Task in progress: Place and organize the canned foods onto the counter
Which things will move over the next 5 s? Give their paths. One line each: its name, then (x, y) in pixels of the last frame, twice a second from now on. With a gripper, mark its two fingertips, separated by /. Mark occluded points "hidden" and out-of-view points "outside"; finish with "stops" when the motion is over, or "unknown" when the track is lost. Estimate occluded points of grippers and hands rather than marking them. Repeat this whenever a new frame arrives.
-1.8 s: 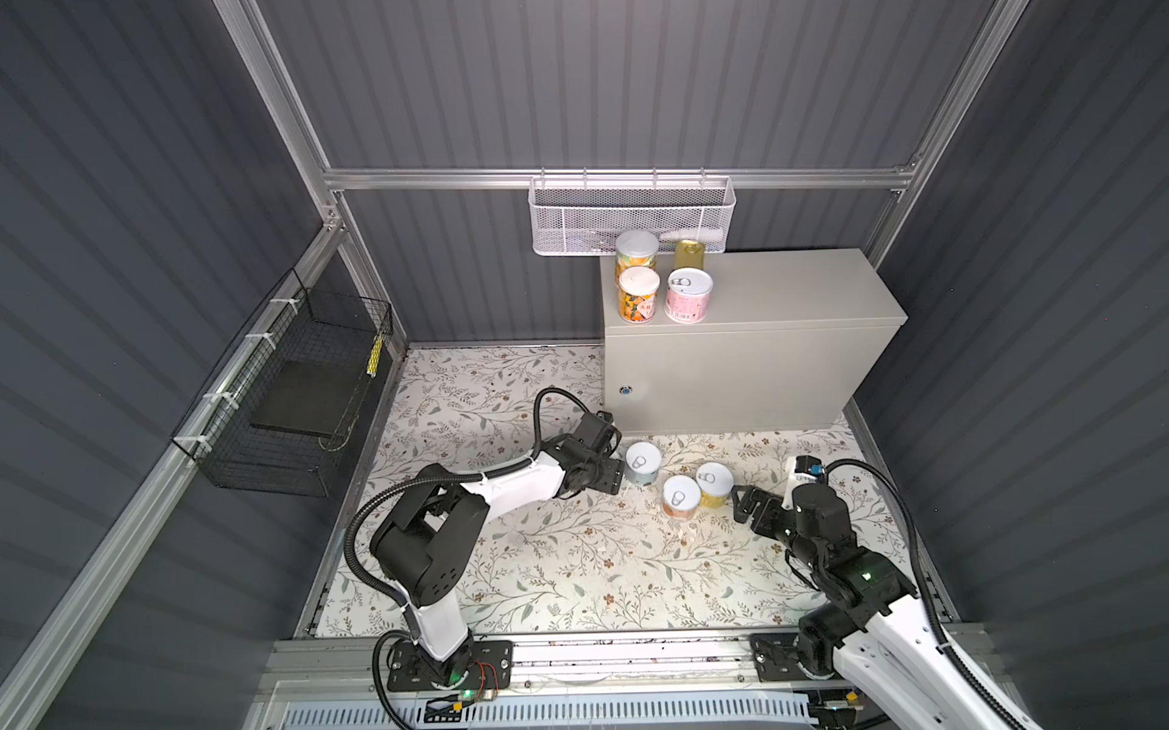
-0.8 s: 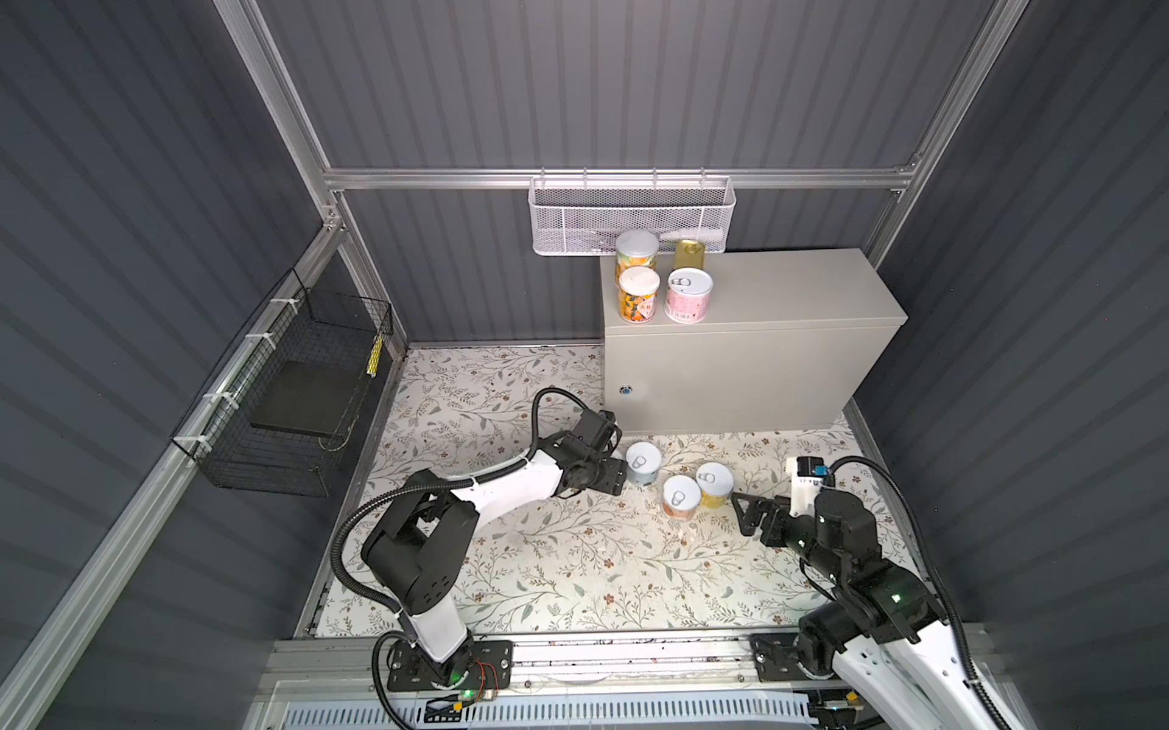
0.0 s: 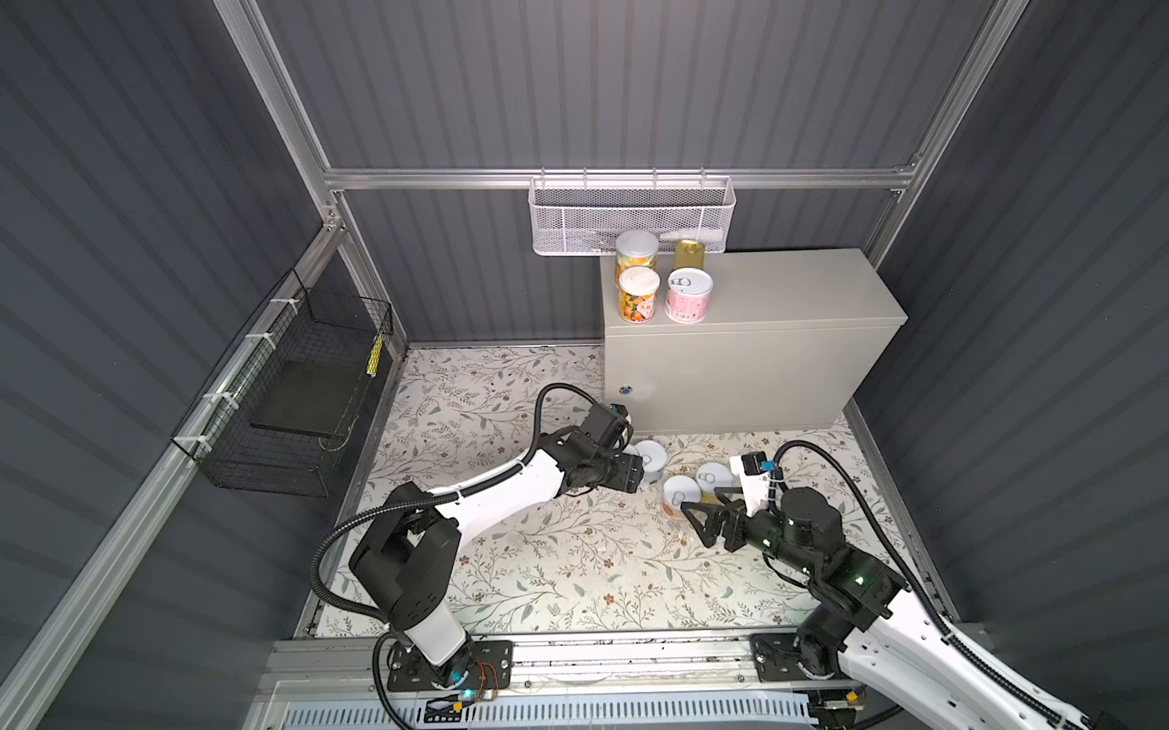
pink can with pull-tab lid: hidden (647, 462) (652, 465) (660, 466) (664, 466) stops
robot's left gripper: (610, 467)/(642, 475) (629, 454)/(661, 462) (640, 462)/(671, 470) (644, 462)/(674, 470) (649, 463)/(677, 472) (653, 467)/(681, 475) (654, 469)/(681, 476) (654, 469)/(682, 477) (642, 464)/(681, 472) (630, 455)/(671, 464) (577, 445)/(623, 455)
robot's right gripper: (683, 505)/(715, 491) (669, 510)/(697, 488) (662, 504)/(692, 475) (650, 482)/(681, 452) (646, 480)/(677, 449) (643, 480)/(673, 447) (643, 480)/(674, 445) (645, 479)/(668, 450) (648, 478)/(673, 452) stops

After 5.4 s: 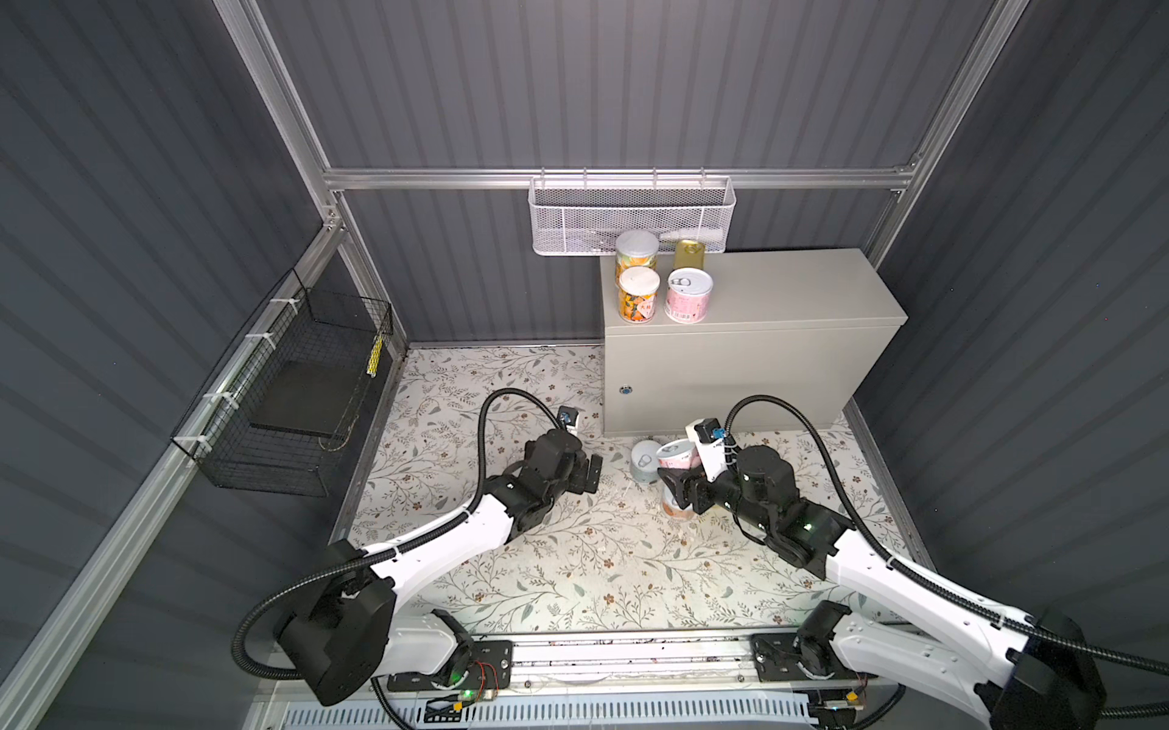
pink can with pull-tab lid: (678, 462) (710, 392) (743, 322) (768, 264) (760, 251) (750, 245) (738, 254) stops
robot's right gripper: (660, 470)/(688, 451) (662, 426)/(692, 414) (688, 336)/(720, 330) (741, 253)/(775, 252) (739, 232)/(772, 232) (725, 237)/(756, 235) (713, 251)/(744, 247) (724, 237)/(768, 232) (759, 296)/(796, 298) (772, 356)/(813, 359) (766, 421)/(808, 431)

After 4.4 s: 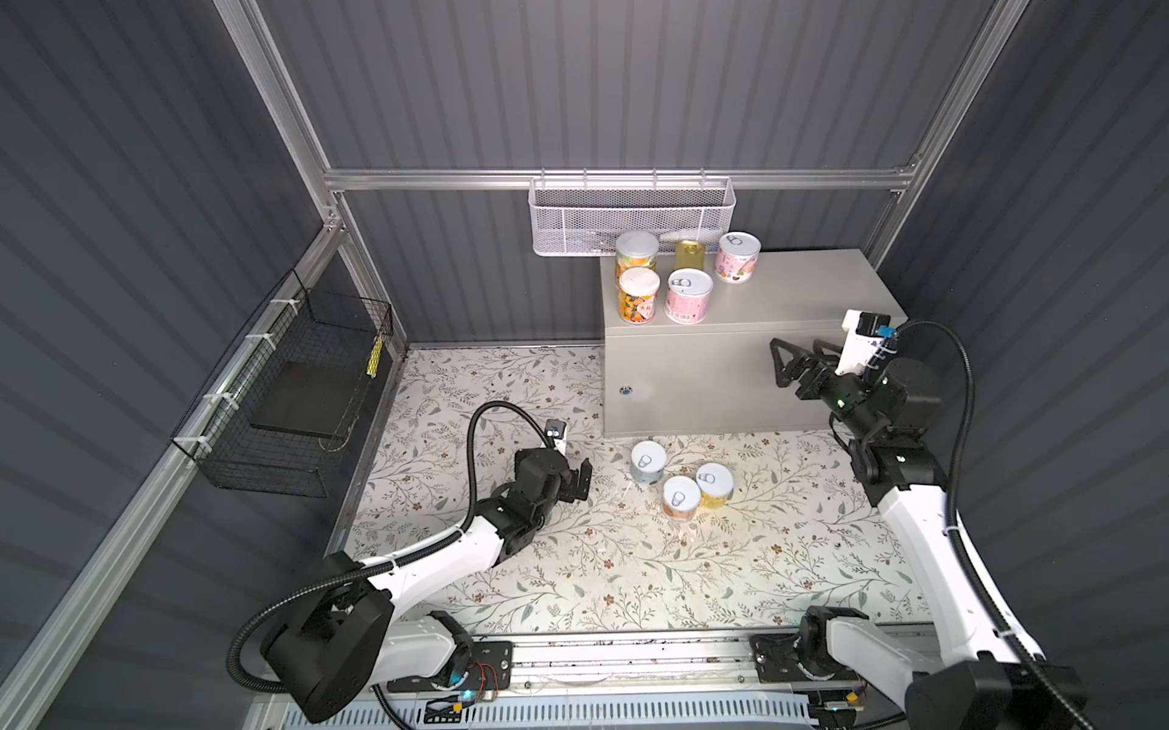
robot's left gripper: (541, 450)/(587, 461) (554, 455)/(598, 467) (582, 474)/(622, 486) (610, 489)/(645, 498) (623, 479)/(660, 490) (657, 483)/(697, 501) (660, 483)/(700, 503) (667, 480)/(696, 497) (663, 481)/(692, 499) stops
robot's right gripper: (771, 341)/(812, 343) (767, 414)/(809, 423) (760, 455)/(802, 468) (756, 469)/(797, 481) (747, 477)/(787, 488) (753, 478)/(792, 487) (750, 488)/(788, 499) stops

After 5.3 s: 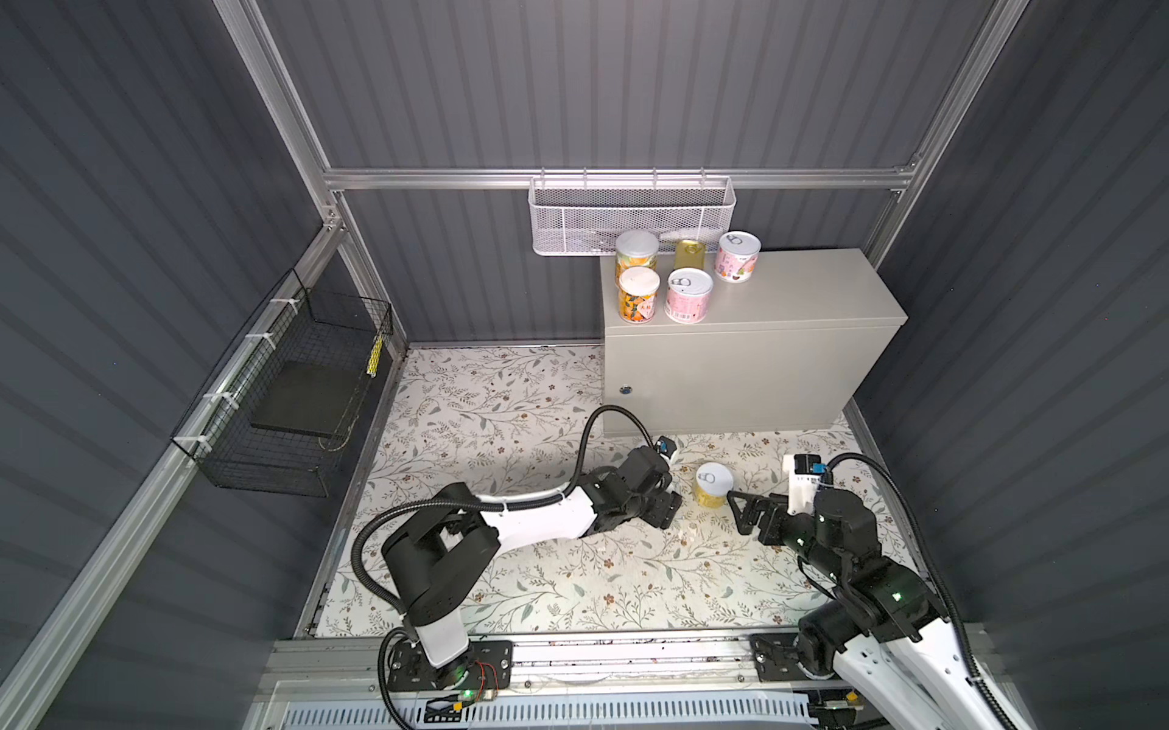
robot's left gripper: (650, 485)/(680, 503) (627, 479)/(659, 492) (621, 477)/(653, 488) (632, 475)/(663, 487) (640, 480)/(670, 492) (644, 485)/(673, 498) (650, 486)/(678, 498) stops
robot's right gripper: (729, 494)/(769, 497) (702, 497)/(744, 490) (669, 515)/(709, 490) (652, 520)/(690, 488) (647, 521)/(683, 488) (641, 524)/(675, 489) (639, 523)/(673, 488) (638, 520)/(673, 486) (635, 515)/(672, 483) stops

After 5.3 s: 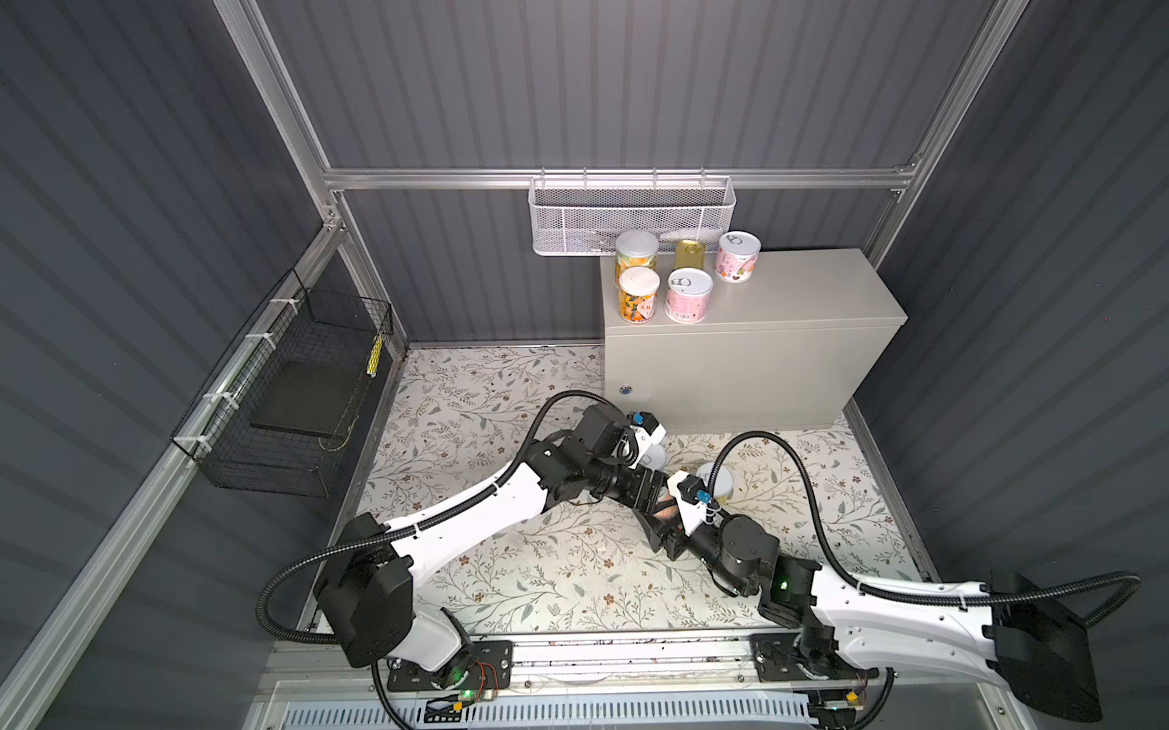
peach-orange can with pull-tab lid: (665, 502) (665, 502) (665, 502) (670, 503) (679, 500) (693, 492) (718, 454) (743, 406) (763, 364) (777, 325) (780, 293)
robot's left gripper: (653, 489)/(680, 500) (652, 489)/(679, 500) (644, 482)/(681, 498) (636, 481)/(676, 498) (625, 476)/(666, 493) (593, 466)/(639, 479) (579, 472)/(624, 486) (583, 463)/(626, 478) (579, 468)/(621, 483) stops
robot's right gripper: (633, 505)/(664, 480) (634, 506)/(663, 481) (636, 505)/(665, 481) (640, 506)/(670, 484) (654, 506)/(685, 487) (671, 499)/(704, 483) (696, 454)/(731, 445) (723, 400)/(760, 393) (737, 364)/(776, 360) (754, 318)/(797, 315) (750, 287)/(793, 284)

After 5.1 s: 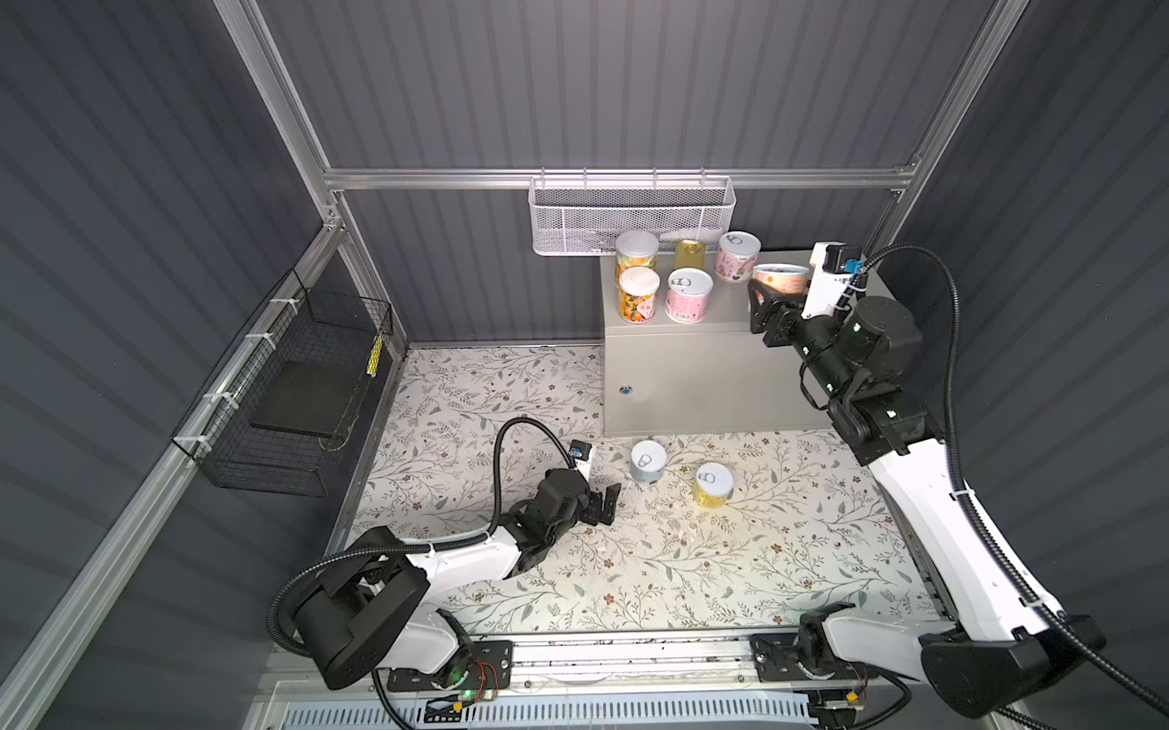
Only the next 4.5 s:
peach-orange can with pull-tab lid: (780, 288) (764, 278) (754, 281) (746, 286) stops
robot's right gripper: (751, 282)/(793, 279) (736, 266)/(775, 263) (733, 268)/(771, 265) (723, 279)/(760, 276) (721, 276)/(757, 273) (719, 276)/(755, 273) (713, 283)/(760, 278) (734, 325)/(784, 321) (760, 376)/(814, 372) (750, 419)/(796, 420)

